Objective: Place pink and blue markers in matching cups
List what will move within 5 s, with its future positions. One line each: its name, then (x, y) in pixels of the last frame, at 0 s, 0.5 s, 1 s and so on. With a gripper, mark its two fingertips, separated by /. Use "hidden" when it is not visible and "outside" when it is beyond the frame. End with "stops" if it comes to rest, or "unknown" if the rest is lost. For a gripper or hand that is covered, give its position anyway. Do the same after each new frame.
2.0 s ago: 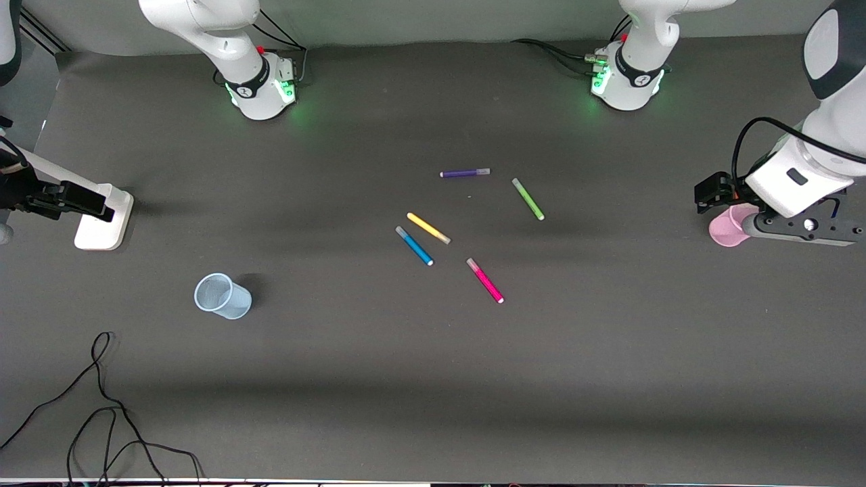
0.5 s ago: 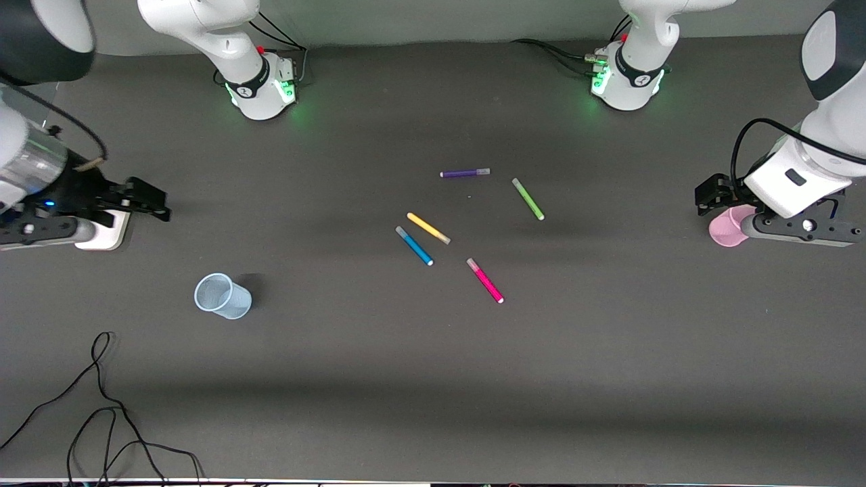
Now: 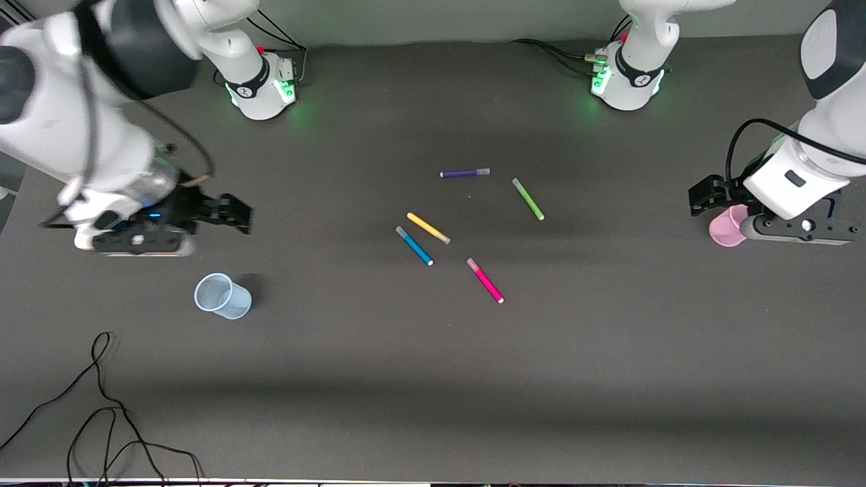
robot's left gripper: (696, 211)/(748, 214) (673, 213)/(724, 213) (589, 234)/(635, 229) (522, 271)/(560, 262) (486, 293)/(512, 276) (464, 277)/(486, 258) (475, 276)/(497, 258) (480, 278)/(499, 262) (482, 281)/(495, 272) (495, 283)/(500, 279) (550, 258)/(556, 254)
robot's right gripper: (195, 230)/(244, 230) (275, 219)/(322, 224) (317, 203)/(365, 201) (324, 208)/(369, 190) (333, 207)/(373, 182) (354, 208)/(391, 183) (355, 212)/(393, 188) (360, 219)/(396, 194) (375, 231)/(407, 209) (381, 239)/(410, 218) (384, 245)/(412, 224)

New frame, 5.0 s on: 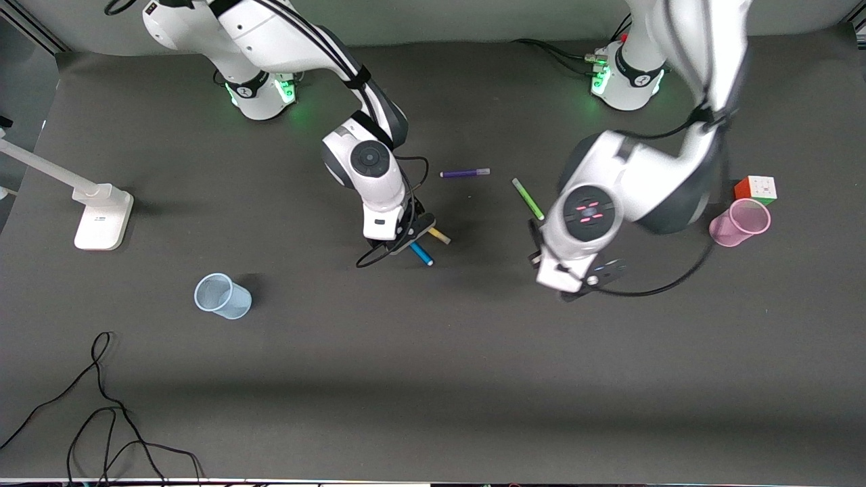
blue marker: (414, 246) (414, 246) (414, 246) (410, 251) (391, 254) (355, 259) (251, 270) (170, 279) (151, 271) (155, 264) (168, 260)
pink marker: hidden (651, 207) (734, 222) (759, 221) (762, 212) (760, 205) (744, 207) (735, 209) (694, 222) (689, 230) (689, 230)
robot's left gripper: (556, 254)/(563, 251) (648, 217)/(657, 216) (732, 209)/(742, 212) (760, 213)/(767, 218) (765, 195)/(771, 201) (754, 204)/(758, 211) (731, 211)/(734, 218) (729, 210)/(733, 216) (728, 201)/(740, 225) (730, 195)/(747, 229) (723, 205)/(742, 238)
robot's right gripper: (385, 245)/(412, 224) (387, 247)/(414, 227) (391, 249)/(413, 233) (400, 245)/(405, 241) (400, 247)/(405, 244) (347, 243)/(353, 240) (237, 253)/(245, 251) (163, 257)/(172, 255) (150, 247)/(158, 246) (148, 238)/(157, 236) (154, 227)/(162, 225)

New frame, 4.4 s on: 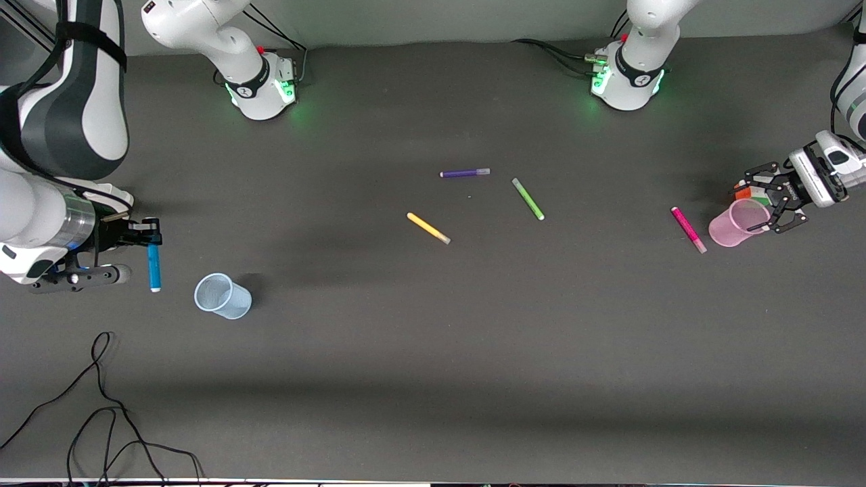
blue marker: (153, 265) (165, 261) (178, 256) (192, 261) (205, 267) (207, 271) (208, 274) (215, 284) stops
robot's left gripper: (731, 195)/(748, 229) (723, 204)/(741, 237) (718, 196)/(744, 219) (684, 199)/(717, 196) (682, 212)/(712, 197) (682, 221)/(708, 207) (671, 227)/(696, 213) (667, 233)/(690, 220) stops
robot's right gripper: (149, 240)/(158, 239) (152, 228)/(160, 226) (167, 234)/(174, 232) (186, 250)/(193, 249) (198, 256)/(204, 254) (201, 259)/(207, 257) (200, 265)/(206, 263) (192, 267)/(211, 263) (171, 277)/(207, 268) (137, 275)/(177, 263) (93, 270)/(139, 259)

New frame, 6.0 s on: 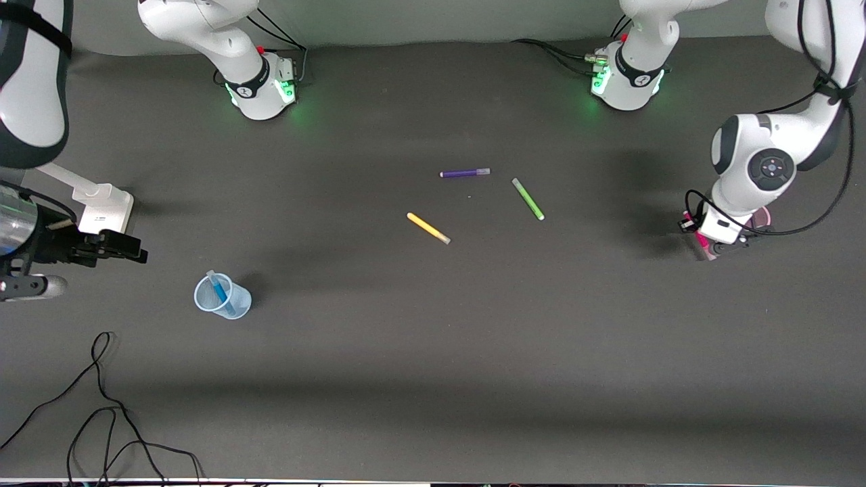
pink marker: (700, 235) (730, 229) (761, 223) (787, 218) (775, 206) (760, 204) (749, 212) (737, 220) stops
robot's left gripper: (692, 229)/(698, 226) (700, 196)/(707, 193) (760, 196)/(769, 197) (789, 206)/(795, 212) (767, 206)/(772, 212) (748, 204)/(752, 210) (745, 213)/(750, 218) (752, 211)/(765, 227) (753, 204)/(777, 232) (791, 192)/(827, 225) (778, 169)/(825, 192)
robot's right gripper: (97, 261)/(144, 258) (67, 241)/(117, 237) (55, 231)/(105, 228) (55, 230)/(106, 228) (53, 230)/(103, 228) (51, 227)/(100, 226) (62, 222)/(111, 221) stops

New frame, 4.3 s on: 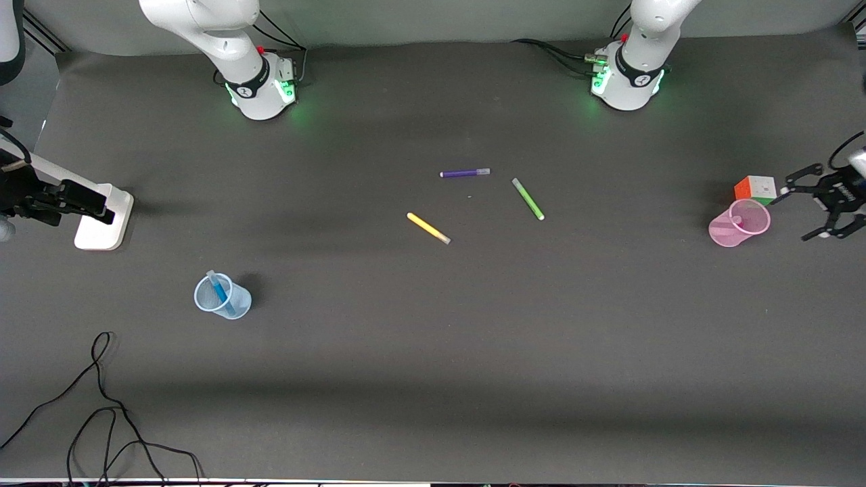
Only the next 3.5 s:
robot's left gripper: (772, 206)/(802, 238) (787, 175)/(829, 204) (752, 173)/(804, 189) (691, 184)/(745, 192) (693, 188)/(746, 196) (693, 183)/(744, 194) (714, 193)/(772, 205) (724, 204)/(784, 215)

